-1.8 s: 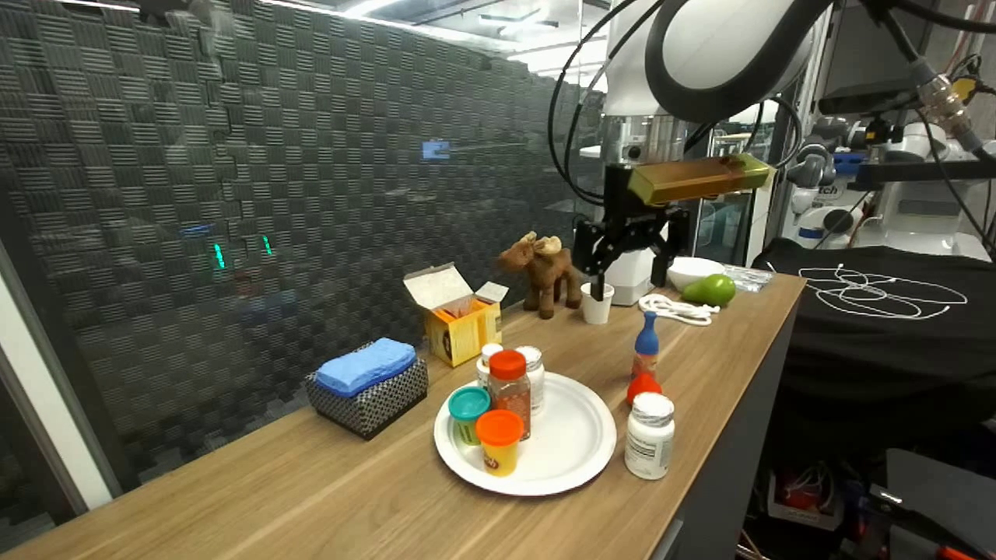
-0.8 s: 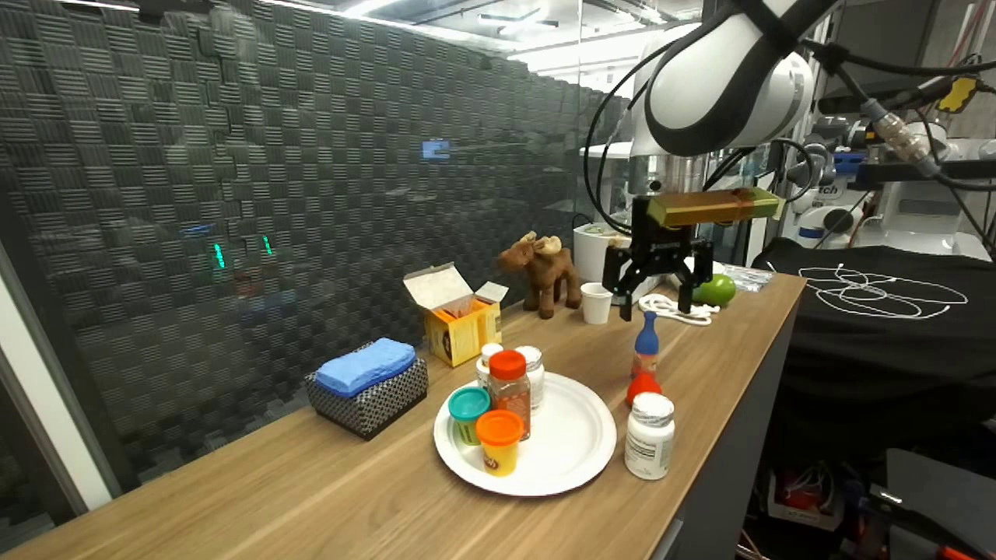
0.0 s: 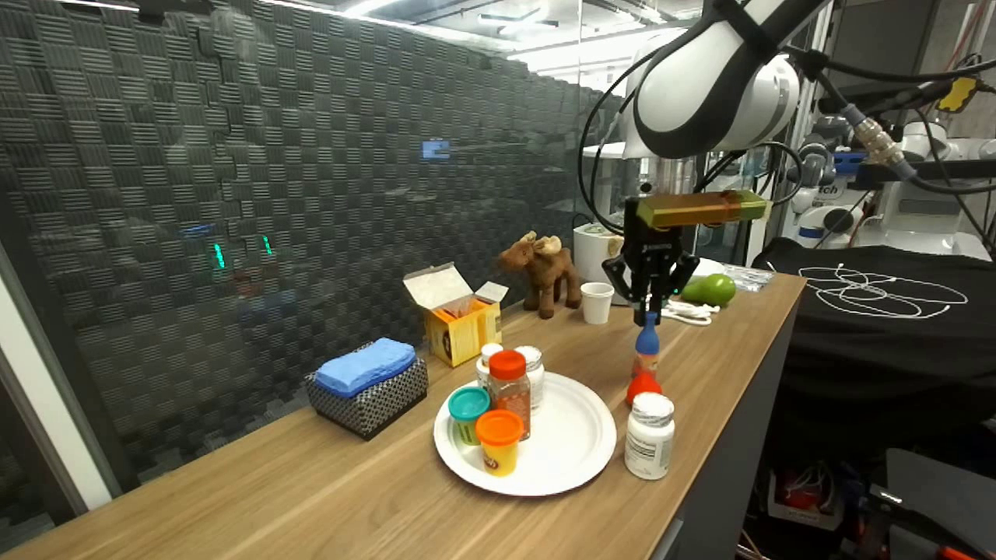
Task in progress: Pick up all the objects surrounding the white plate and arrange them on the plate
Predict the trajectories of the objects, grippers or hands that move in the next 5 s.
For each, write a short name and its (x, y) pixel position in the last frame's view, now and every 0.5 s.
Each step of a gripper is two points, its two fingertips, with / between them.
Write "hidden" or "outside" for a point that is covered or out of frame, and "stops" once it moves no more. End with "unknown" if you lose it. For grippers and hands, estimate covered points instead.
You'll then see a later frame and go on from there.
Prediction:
blue toy bottle: (646, 350) (631, 334) (607, 350) (582, 367) (562, 370) (563, 380) stops
gripper: (654, 324)/(643, 326) (640, 308)/(628, 310) (594, 298)/(582, 301) (583, 336)/(571, 340) (563, 335)/(552, 339) (563, 349)/(553, 353) (575, 338)/(538, 353) (602, 309)/(546, 323) (655, 351)/(592, 368) (680, 383)/(614, 400) (681, 408)/(622, 421)

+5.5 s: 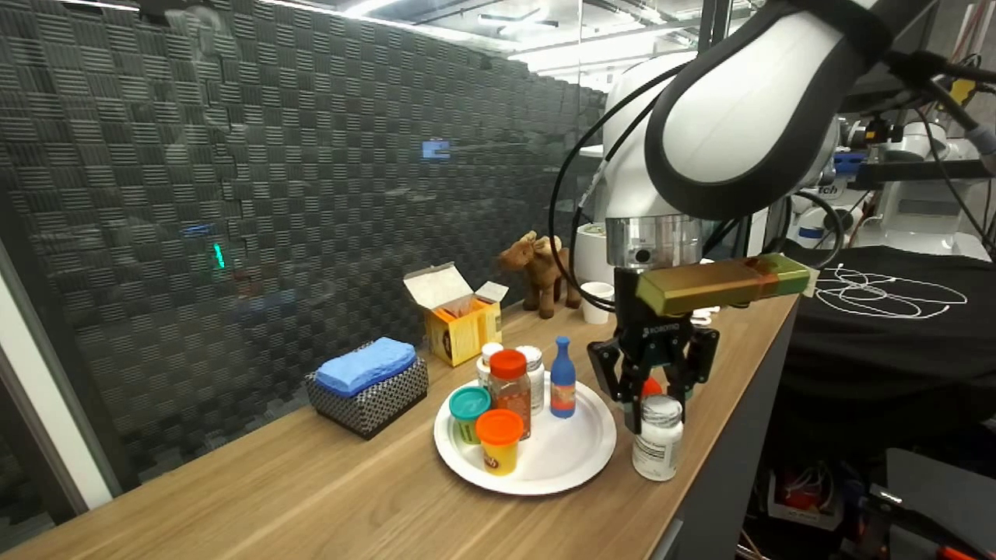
white pill bottle: (657, 437) (633, 426) (604, 416) (551, 415) (530, 426) stops
gripper: (674, 421)/(637, 430) (660, 410)/(621, 420) (624, 398)/(583, 406) (569, 400)/(530, 406) (549, 411)/(510, 417) (551, 404)/(488, 414) (570, 368)/(495, 376) (648, 349)/(575, 359) (696, 350)/(649, 376) (680, 366)/(651, 394) (661, 378)/(640, 405)

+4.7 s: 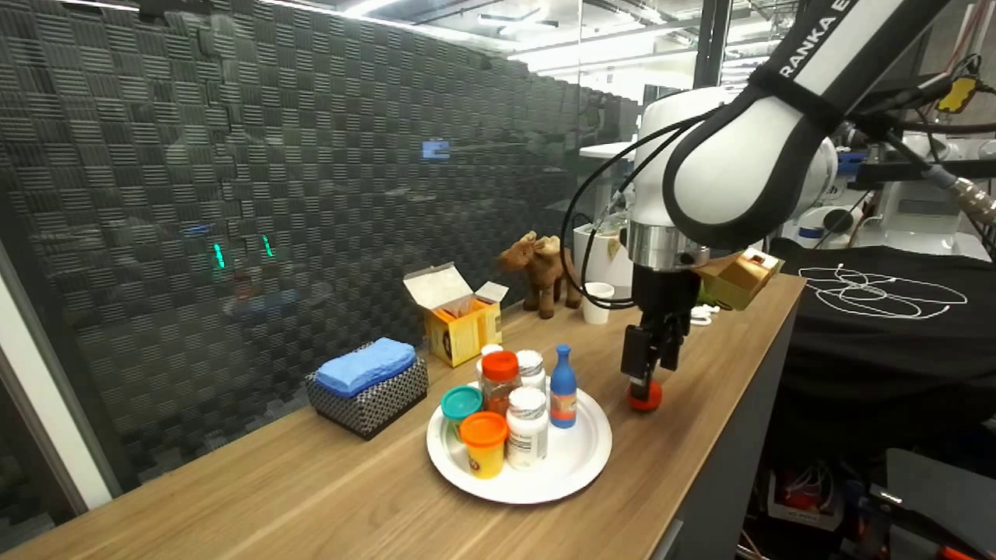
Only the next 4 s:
red toy tomato: (644, 394) (644, 394) (644, 389) (641, 366) (651, 382) (626, 403) (590, 411) (574, 437) (573, 436)
gripper: (667, 370)/(642, 399) (659, 391)/(646, 411) (660, 388)/(648, 405) (659, 362)/(641, 380) (670, 376)/(650, 398) (648, 401)/(627, 422) (608, 408)/(588, 427) (595, 404)/(568, 433) (602, 377)/(569, 413)

